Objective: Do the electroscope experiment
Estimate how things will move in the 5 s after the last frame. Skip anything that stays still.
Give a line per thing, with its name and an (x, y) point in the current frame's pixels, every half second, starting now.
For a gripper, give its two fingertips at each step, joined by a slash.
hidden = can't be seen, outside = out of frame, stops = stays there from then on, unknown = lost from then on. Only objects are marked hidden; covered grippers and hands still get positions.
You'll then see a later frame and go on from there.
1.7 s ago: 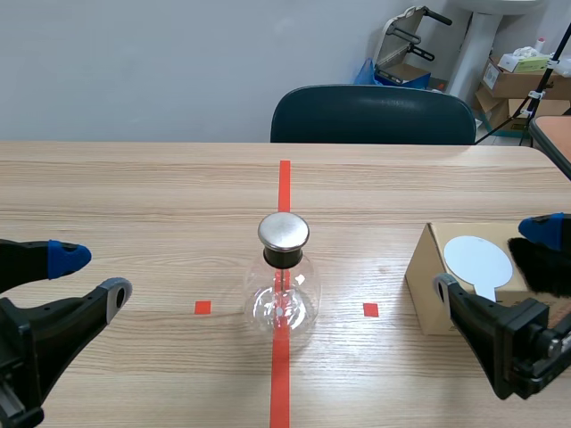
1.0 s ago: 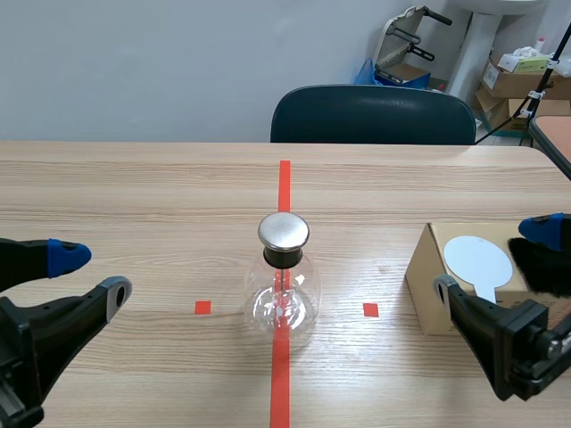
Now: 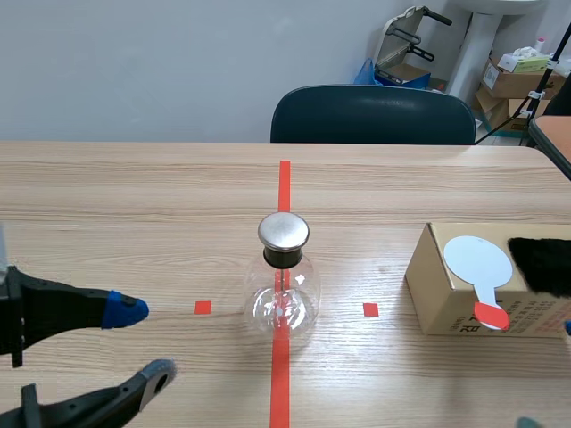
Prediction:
robot's left gripper: (147, 316)/(170, 360) (174, 357)/(191, 418) (184, 353)/(201, 418) (186, 354)/(203, 420) (187, 351)/(203, 417) (187, 342)/(204, 406) stops
robot's right gripper: outside (480, 357)/(532, 283) (476, 345)/(518, 275) (459, 337)/(498, 267) (458, 337)/(497, 267) (467, 321)/(486, 287) (477, 302)/(478, 301) stops

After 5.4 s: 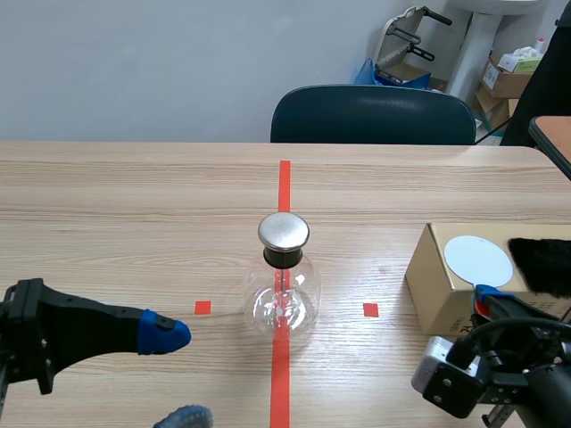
white paddle with red handle: (479, 275) (479, 275) (479, 275) (479, 275) (501, 241) (470, 226) (438, 211) (413, 200) (414, 205) (416, 210) (417, 210)
robot's left gripper: (187, 342)/(204, 406) (187, 342)/(204, 406) (187, 342)/(204, 406) (187, 342)/(204, 406) (187, 341)/(205, 404) (219, 378)/(219, 378) (228, 346)/(228, 346) (217, 371)/(217, 371) (205, 349)/(205, 349) (228, 350)/(228, 350) (222, 299)/(222, 299)
robot's right gripper: (477, 302)/(478, 301) (477, 302)/(478, 301) (477, 302)/(478, 301) (477, 302)/(478, 301) (499, 263)/(500, 262) (448, 221)/(448, 220) (401, 213)/(401, 212) (410, 224)/(410, 223) (411, 236)/(411, 235) stops

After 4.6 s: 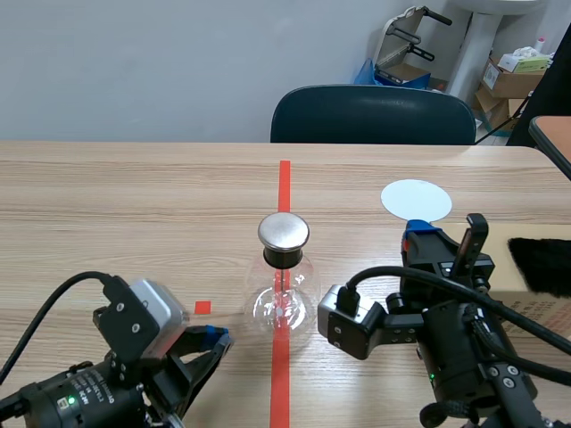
robot's left gripper: (229, 337)/(229, 337) (219, 296)/(219, 296) (230, 303)/(230, 303) (240, 313)/(240, 313) stops

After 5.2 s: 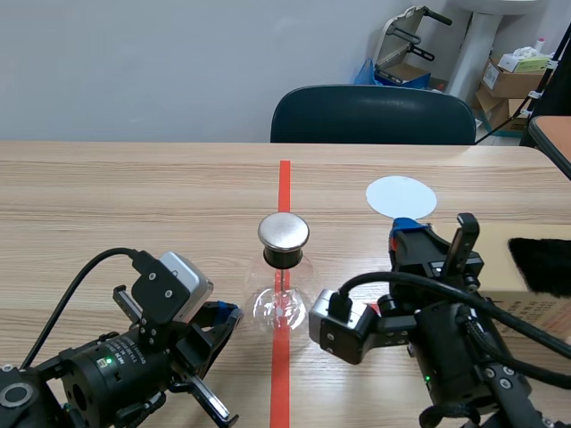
white paddle with red handle: (402, 209) (346, 221) (304, 233) (292, 238) (314, 232) (409, 210) (429, 206) (364, 205) (330, 217) (296, 229) (292, 230)
robot's right gripper: (396, 234)/(396, 234) (341, 248)/(341, 247) (308, 264)/(308, 263) (303, 267)/(303, 266) (315, 260)/(315, 259) (409, 234)/(409, 234) (432, 230)/(432, 229) (368, 232)/(368, 231) (311, 254)/(311, 253) (303, 259)/(303, 258) (304, 258)/(304, 257)

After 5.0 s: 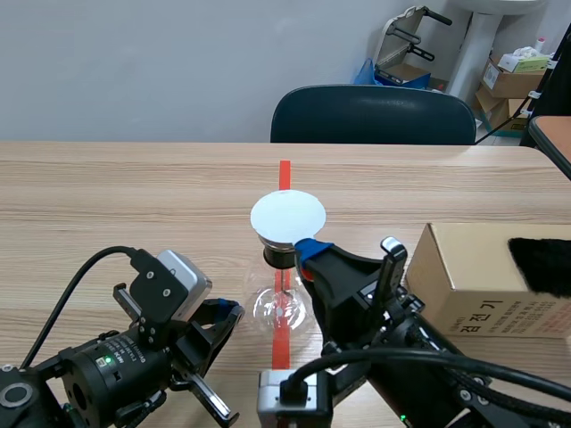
white paddle with red handle: (292, 230) (406, 201) (435, 202) (436, 202) (435, 202) (432, 200) (464, 221) (549, 240) (569, 220) (569, 247) (569, 266)
robot's left gripper: (240, 310)/(240, 310) (240, 310)/(240, 310) (240, 310)/(240, 310) (240, 310)/(240, 310) (240, 310)/(240, 310) (240, 310)/(240, 310) (221, 315)/(221, 315) (222, 333)/(223, 334) (253, 390)/outside (268, 365)/(294, 413) (268, 359)/(294, 406)
robot's right gripper: (304, 258)/(304, 257) (401, 227)/(401, 226) (428, 225)/(429, 224) (428, 225)/(429, 224) (429, 226)/(429, 225) (429, 226)/(429, 225) (458, 222)/(459, 221) outside outside outside outside

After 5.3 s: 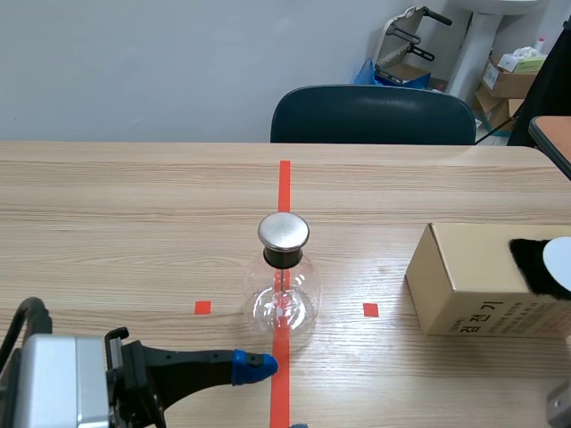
white paddle with red handle: (569, 278) (562, 293) (553, 308) (563, 292) (569, 280) hidden (541, 295) (539, 296) hidden (558, 303) (569, 302)
robot's left gripper: (269, 358)/(295, 405) (270, 363)/(296, 409) (269, 361)/(295, 407) (271, 362)/(296, 408) (272, 363)/(297, 409) (272, 365)/(297, 411) (269, 368)/(294, 414) stops
robot's right gripper: outside outside outside outside outside outside outside outside (568, 338)/(569, 337) outside outside

